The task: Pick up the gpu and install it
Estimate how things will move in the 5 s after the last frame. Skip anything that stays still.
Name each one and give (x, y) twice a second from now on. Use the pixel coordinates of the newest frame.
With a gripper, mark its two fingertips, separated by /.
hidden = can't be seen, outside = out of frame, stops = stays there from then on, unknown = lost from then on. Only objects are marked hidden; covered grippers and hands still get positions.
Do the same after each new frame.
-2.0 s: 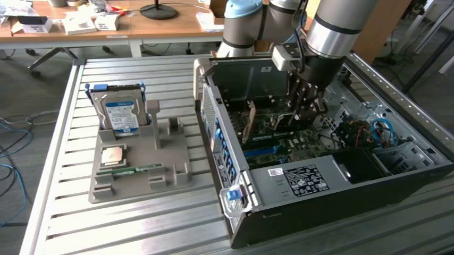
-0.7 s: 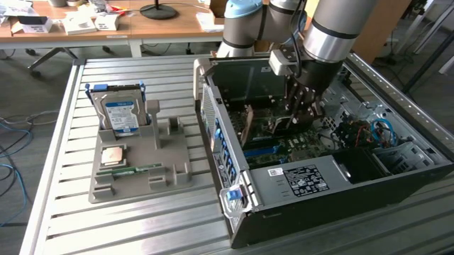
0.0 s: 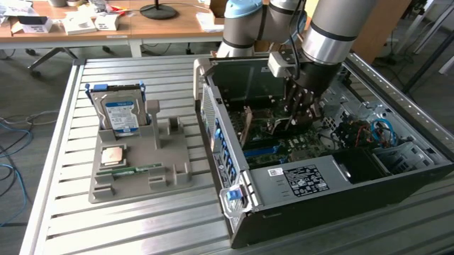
graphics card with metal bracket: (275, 127) (275, 128) (274, 129) (273, 129) (273, 130) (272, 131) (271, 132) (271, 132) (270, 133) stops
gripper: (286, 120)/(289, 126) (285, 120)/(288, 126) (285, 120)/(288, 126) (284, 122)/(287, 128) (284, 122)/(287, 128) (282, 123)/(285, 128) (281, 123)/(284, 129) (282, 125)/(285, 130) (281, 126)/(284, 132) stops

